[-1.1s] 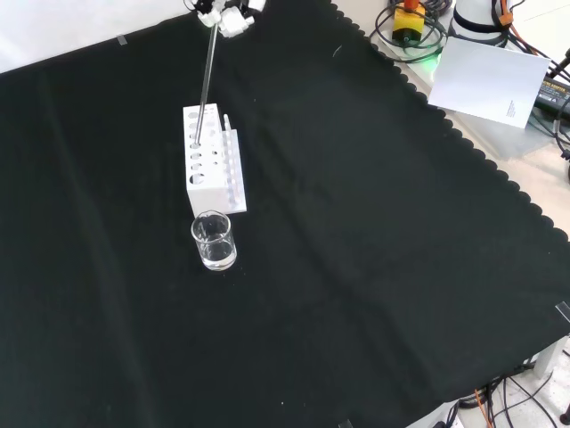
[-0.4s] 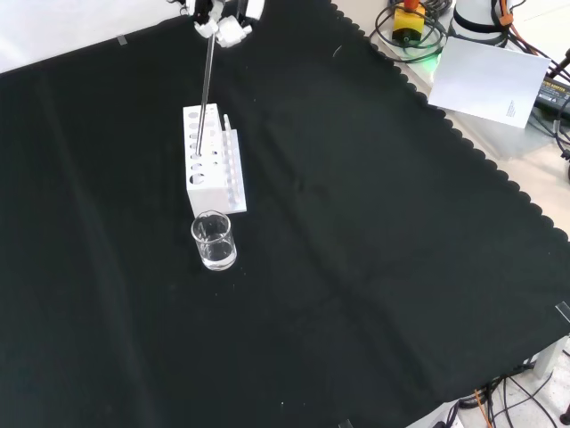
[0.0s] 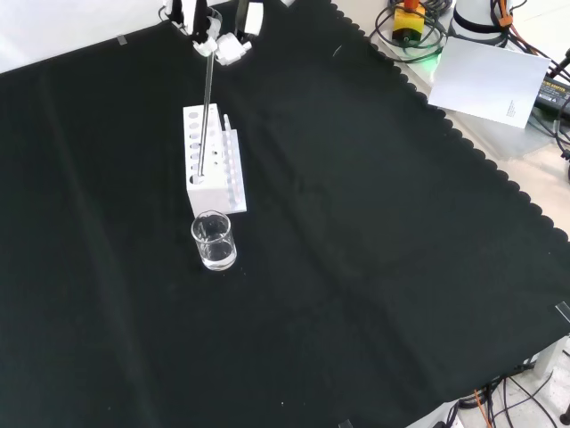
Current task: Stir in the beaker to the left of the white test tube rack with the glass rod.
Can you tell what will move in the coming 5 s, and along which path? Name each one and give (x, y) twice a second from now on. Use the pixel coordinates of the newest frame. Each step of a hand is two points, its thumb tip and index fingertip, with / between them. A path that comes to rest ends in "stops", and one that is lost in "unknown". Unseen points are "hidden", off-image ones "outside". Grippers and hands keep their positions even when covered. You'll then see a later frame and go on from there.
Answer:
glass rod: (207, 109) (205, 133) (203, 173) (204, 182) (206, 191) (217, 199) (222, 202) (216, 197) (210, 193) (218, 202) (206, 209)
five-fingered robot hand: (218, 53)/(206, 48) (216, 78)/(203, 74) (212, 121)/(200, 120) (212, 134)/(201, 134) (212, 146)/(201, 147) (224, 156)/(213, 157) (228, 160)/(218, 161) (222, 154)/(212, 155) (216, 149)/(206, 150) (224, 161)/(213, 162) (211, 168)/(200, 170)

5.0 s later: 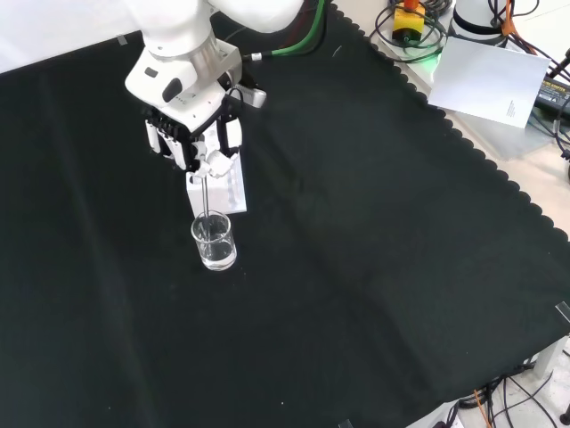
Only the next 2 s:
glass rod: (206, 209) (208, 198) (219, 197) (221, 206) (220, 210)
five-fingered robot hand: (211, 168)/(200, 170) (215, 156)/(204, 156) (226, 154)/(216, 155) (228, 165)/(217, 167) (227, 169)/(216, 170)

